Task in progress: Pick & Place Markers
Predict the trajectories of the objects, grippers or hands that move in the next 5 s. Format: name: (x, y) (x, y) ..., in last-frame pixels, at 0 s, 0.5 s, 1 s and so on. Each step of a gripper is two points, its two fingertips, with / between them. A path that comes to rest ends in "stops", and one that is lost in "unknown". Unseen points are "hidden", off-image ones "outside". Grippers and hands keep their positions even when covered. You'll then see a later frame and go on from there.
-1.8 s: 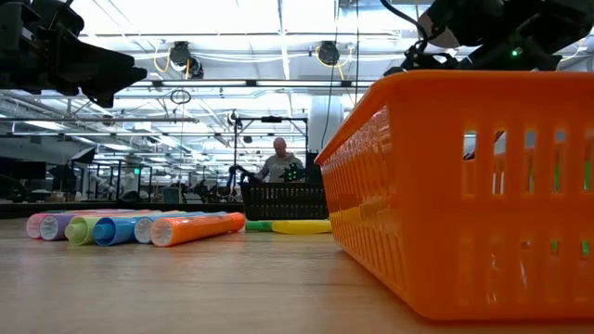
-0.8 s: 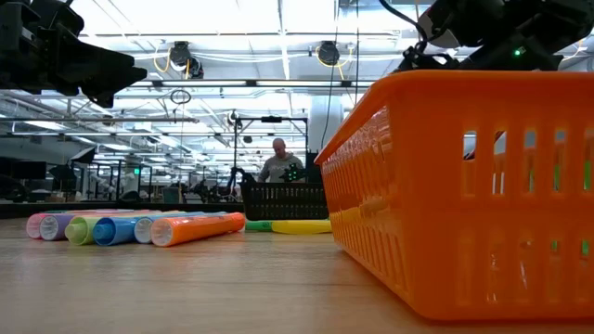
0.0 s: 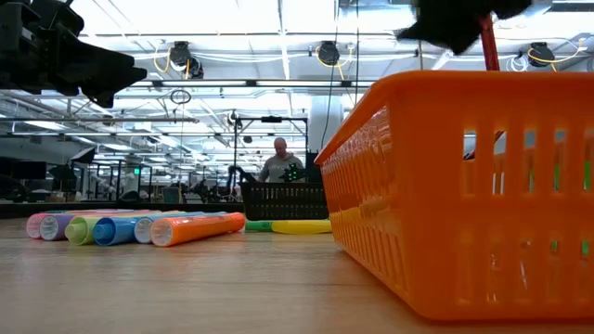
robot's right gripper: (406, 31)/(398, 51) (490, 180)/(490, 179) (532, 236)/(526, 231) (540, 248)/(538, 245) (518, 232)/(517, 232) (470, 180)/(470, 180) (396, 91)/(396, 92) (371, 107)/(372, 107) (377, 136)/(378, 137) stops

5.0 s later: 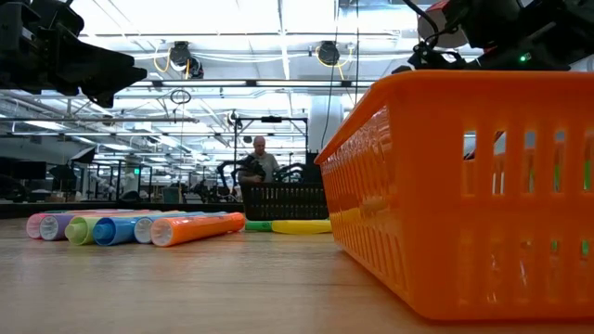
thick yellow highlighter: (314, 226) (314, 226) (314, 226) (314, 226) (314, 226) (314, 227) (316, 227) (319, 227) (324, 212) (323, 156) (320, 84)
bright green highlighter: (284, 225) (284, 225) (284, 225) (284, 225) (284, 225) (284, 226) (282, 226) (298, 224) (307, 222) stops
orange highlighter: (198, 227) (198, 227) (198, 227) (198, 227) (198, 227) (197, 227) (196, 227) (186, 227) (183, 226) (194, 227) (201, 227)
blue highlighter with white end: (180, 225) (180, 225) (180, 225) (180, 225) (180, 225) (180, 225) (180, 225) (168, 225) (161, 225) (171, 225) (179, 225)
blue highlighter: (140, 226) (140, 226) (140, 226) (140, 226) (140, 226) (140, 226) (140, 226) (131, 226) (110, 226) (101, 225) (103, 225)
pale lime highlighter: (113, 225) (113, 225) (113, 225) (113, 225) (113, 225) (113, 225) (113, 225) (104, 225) (82, 225) (72, 225) (76, 225)
purple highlighter: (92, 224) (92, 224) (92, 224) (92, 224) (92, 224) (92, 224) (92, 224) (80, 224) (57, 224) (47, 224) (50, 224)
pink highlighter: (78, 223) (78, 223) (78, 223) (78, 223) (78, 223) (78, 223) (78, 223) (66, 223) (39, 222) (21, 222) (17, 222)
robot's right gripper: (375, 137)/(381, 139) (344, 116)/(344, 122) (351, 107)/(347, 113) (361, 115)/(357, 118) (365, 198)/(361, 195) (393, 228)/(388, 222) (382, 247)/(377, 242) (382, 249)/(381, 248) (381, 231)/(381, 231) (370, 178)/(370, 178) (364, 118)/(364, 119)

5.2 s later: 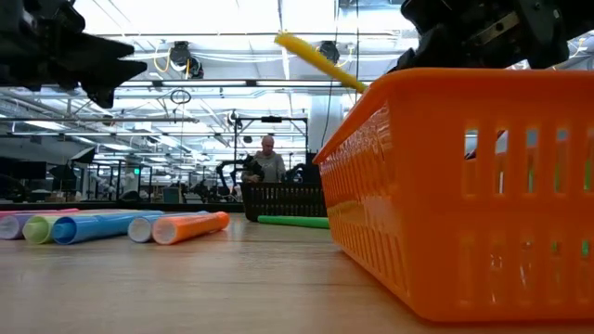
thick yellow highlighter: (324, 64) (352, 16) (367, 2) (366, 5) (366, 5) (366, 5) (349, 13) (328, 22) (308, 32) (257, 101) (278, 142)
blue highlighter: (108, 225) (129, 226) (143, 226) (142, 226) stops
pale lime highlighter: (82, 225) (97, 225) (104, 225) stops
purple highlighter: (57, 224) (69, 224) (74, 224) stops
pink highlighter: (20, 222) (45, 222) (59, 223) stops
robot's left gripper: (146, 64)/(133, 48) (150, 64)/(142, 48) (174, 49)/(169, 41) (263, 20)/(259, 7) outside outside outside outside (329, 6)/(330, 5) (269, 100)/(269, 100) (296, 132)/(297, 131)
robot's right gripper: (368, 102)/(368, 102) (380, 54)/(380, 54) (367, 17)/(367, 17) (366, 21)/(366, 21) (366, 22)/(366, 22) (366, 24)/(366, 24) (366, 24)/(366, 24) (365, 28)/(365, 28) (367, 32)/(364, 38) (368, 35)/(362, 46) (368, 39)/(362, 49)

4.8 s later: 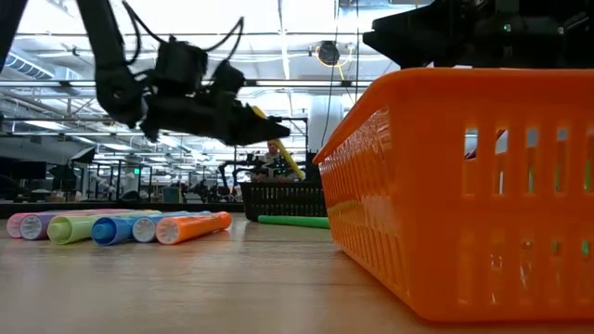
bright green highlighter: (304, 222) (304, 222) (304, 222) (306, 221) (310, 221) (310, 208) (307, 137) (331, 61) (348, 25) (347, 25) (345, 29)
robot's left gripper: (292, 132)/(292, 131) (295, 117)/(296, 113) (281, 51)/(279, 39) (266, 10)/outside (266, 10)/outside (266, 14)/outside (266, 14)/outside (266, 13)/outside (289, 1)/outside outside outside
robot's right gripper: (368, 35)/(362, 44) (367, 49)/(362, 58) (339, 143)/(340, 145) (315, 220)/(318, 216) (325, 232)/(327, 227) (341, 238)/(341, 238) (318, 161)/(319, 161) (333, 62)/(334, 63) (340, 22)/(340, 23) (339, 26)/(339, 27) (339, 30)/(339, 31)

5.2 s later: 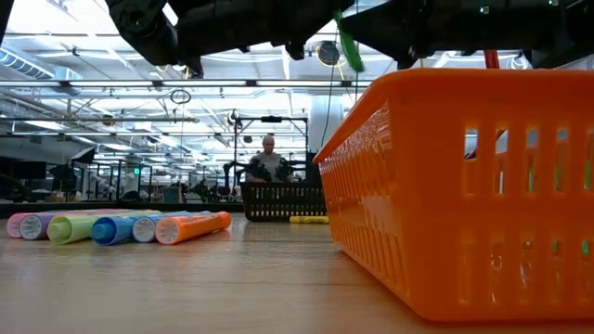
bright green highlighter: (344, 32) (287, 95) (287, 167) hidden hidden hidden hidden hidden hidden hidden hidden
slim yellow highlighter: (334, 220) (334, 220) (334, 220) (334, 220) (334, 220) (333, 220) (330, 220) (323, 192) (301, 84) (300, 90) hidden
robot's left gripper: outside (294, 91)/(293, 91) (300, 163)/(300, 166) (300, 105)/(304, 106) (290, 43)/(290, 36) (286, 29)/(285, 21) (286, 30)/(285, 22) (286, 32)/(285, 23) (286, 27)/(285, 18) (277, 3)/outside (275, 3)/outside
robot's right gripper: (339, 33)/(339, 36) (338, 40)/(339, 47) (337, 51)/(338, 57) (346, 131)/(348, 132) (380, 192)/(379, 190) (381, 227)/(381, 221) (379, 233)/(378, 231) (375, 213)/(374, 213) (334, 108)/(334, 109) (332, 112)/(332, 112) (321, 148)/(322, 149)

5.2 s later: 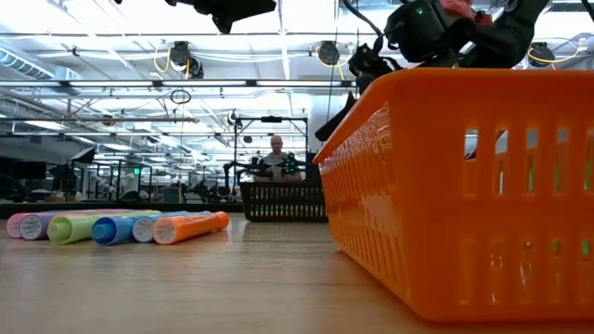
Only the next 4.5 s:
grey marker with black cap: hidden hidden hidden hidden hidden hidden (154, 192) (206, 104) (256, 30) (274, 18)
robot's left gripper: (274, 5)/outside (180, 83)/(173, 75) (147, 152)/(151, 158) (131, 175)/(139, 177) (118, 210)/(125, 213) (120, 214)/(125, 216) (150, 203)/(151, 203) (224, 109)/(225, 108) (255, 22)/(253, 20) (297, 23)/(295, 21)
robot's right gripper: (316, 139)/(318, 141) (319, 76)/(320, 82) outside/(340, 5) (346, 7)/(342, 17) (346, 7)/(341, 17) (346, 7)/(341, 17) (346, 7)/(341, 17) (346, 12)/(341, 21) (323, 23)/(323, 31) (308, 2)/(310, 17)

